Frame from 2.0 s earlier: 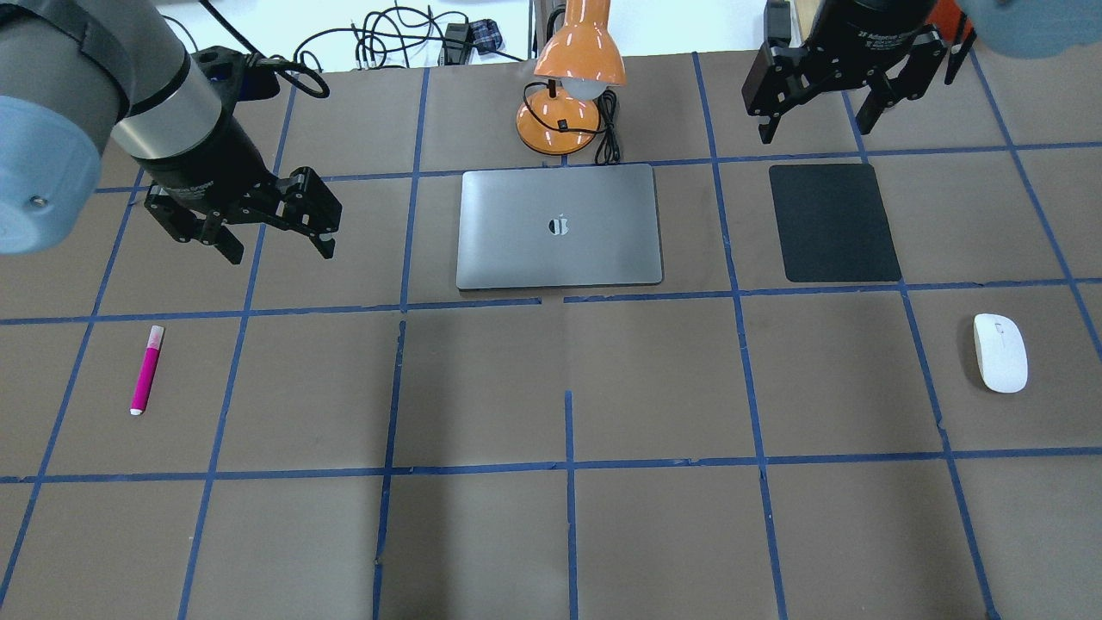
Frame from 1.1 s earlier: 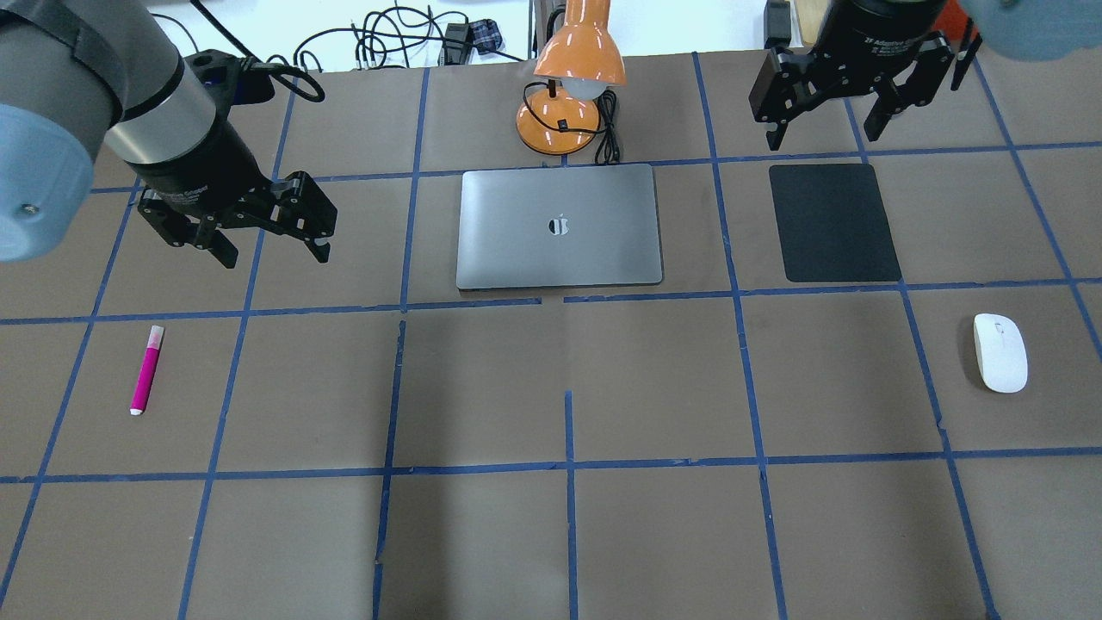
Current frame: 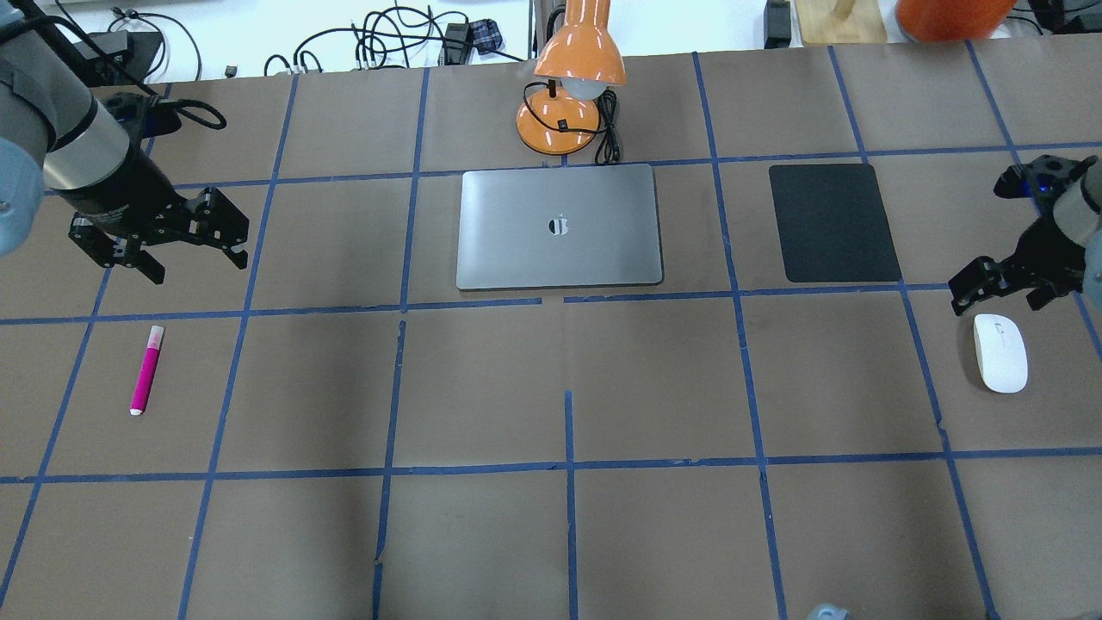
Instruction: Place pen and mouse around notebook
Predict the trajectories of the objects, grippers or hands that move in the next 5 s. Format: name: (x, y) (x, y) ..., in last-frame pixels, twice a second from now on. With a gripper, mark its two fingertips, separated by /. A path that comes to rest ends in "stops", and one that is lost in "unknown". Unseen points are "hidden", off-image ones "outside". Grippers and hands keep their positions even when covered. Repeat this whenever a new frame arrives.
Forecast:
pink pen: (146, 370) (146, 370) (146, 370) (146, 370) (146, 370) (146, 370) (145, 369) (136, 363) (121, 351) (207, 313) (284, 294)
white computer mouse: (1000, 353) (1000, 353) (1000, 353) (1000, 353) (1003, 348) (1006, 302) (931, 228) (851, 194) (832, 203) stops
robot's left gripper: (166, 279)/(242, 265) (112, 306)/(179, 299) (100, 330)/(162, 327) (110, 339)/(168, 336) (125, 345)/(178, 344) (137, 352)/(174, 351) (151, 356)/(161, 355) (131, 351)/(142, 351) (126, 332)/(138, 329) (195, 302)/(207, 297) (296, 289)/(305, 282)
robot's right gripper: (959, 303)/(1030, 299) (963, 334)/(1029, 326) (962, 345)/(1026, 337) (962, 346)/(1024, 338) (968, 347)/(1017, 341) (980, 292)/(1024, 288) (878, 189)/(921, 184) (821, 178)/(860, 174) (809, 190)/(861, 185) (814, 156)/(880, 148) (787, 158)/(873, 150)

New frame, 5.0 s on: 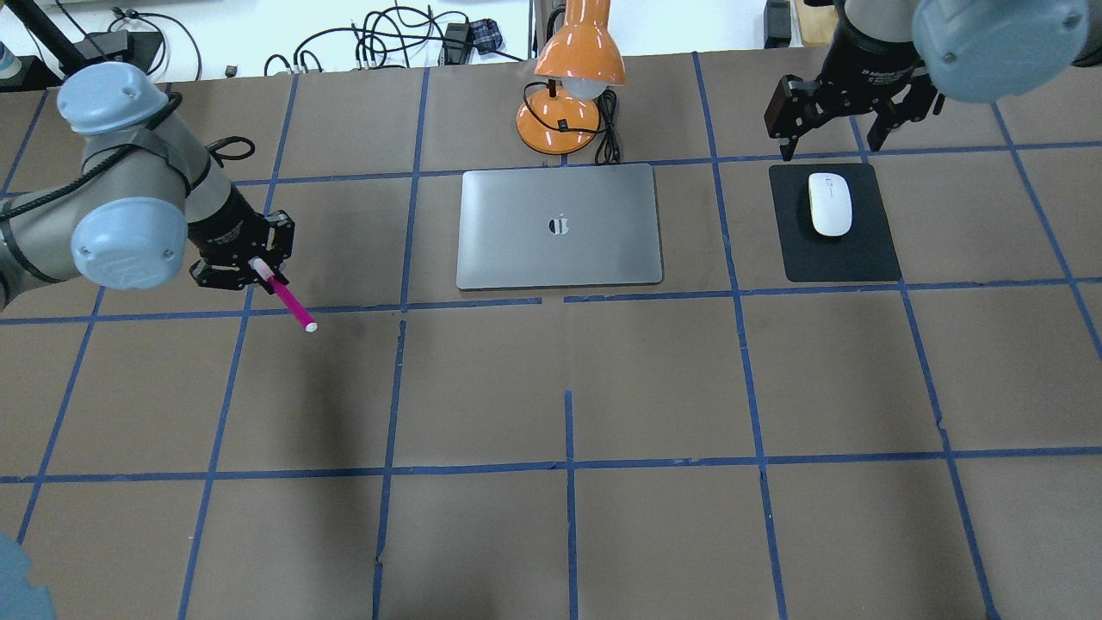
pink pen: (284, 294) (387, 296) (491, 298) (533, 312) (560, 324) (565, 333) (571, 341) stops
robot's left gripper: (296, 289)/(305, 282) (391, 294)/(399, 285) (468, 299)/(473, 289) (515, 318)/(519, 308) (541, 329)/(544, 318) (544, 340)/(546, 330) (553, 345)/(555, 335) (553, 351)/(557, 330) (529, 338)/(548, 290) (465, 288)/(507, 240) (356, 242)/(419, 206)
robot's right gripper: (787, 158)/(873, 150) (787, 160)/(885, 152) (783, 166)/(881, 154) (770, 171)/(866, 159) stops

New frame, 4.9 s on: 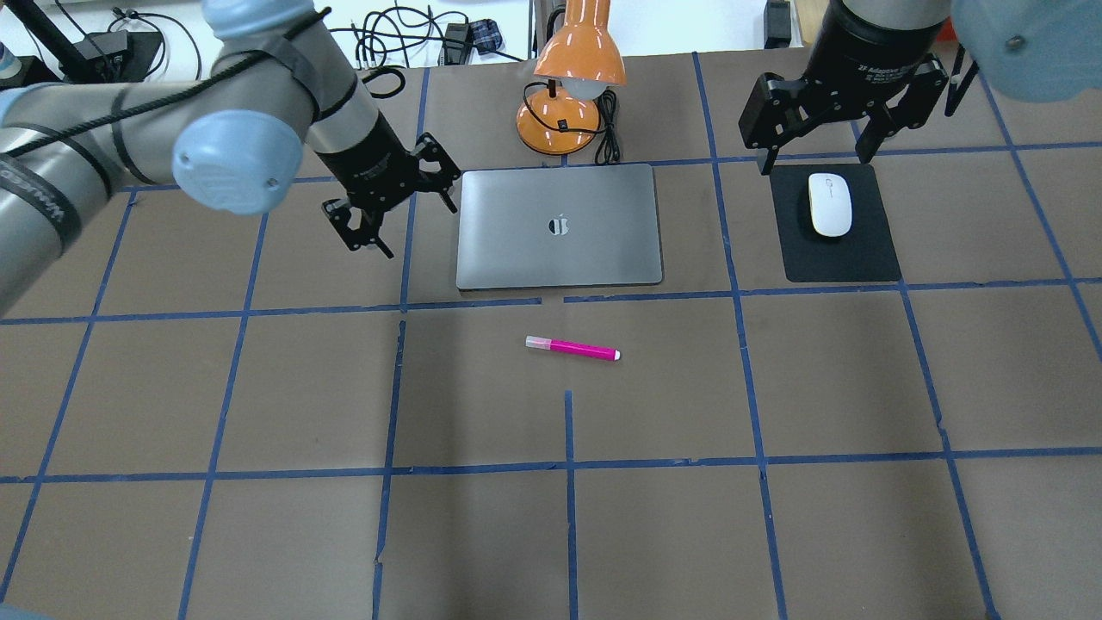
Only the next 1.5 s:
robot's left gripper: (393, 253)/(450, 213) (279, 226)/(355, 213) (248, 216)/(328, 217) (236, 221)/(320, 224)

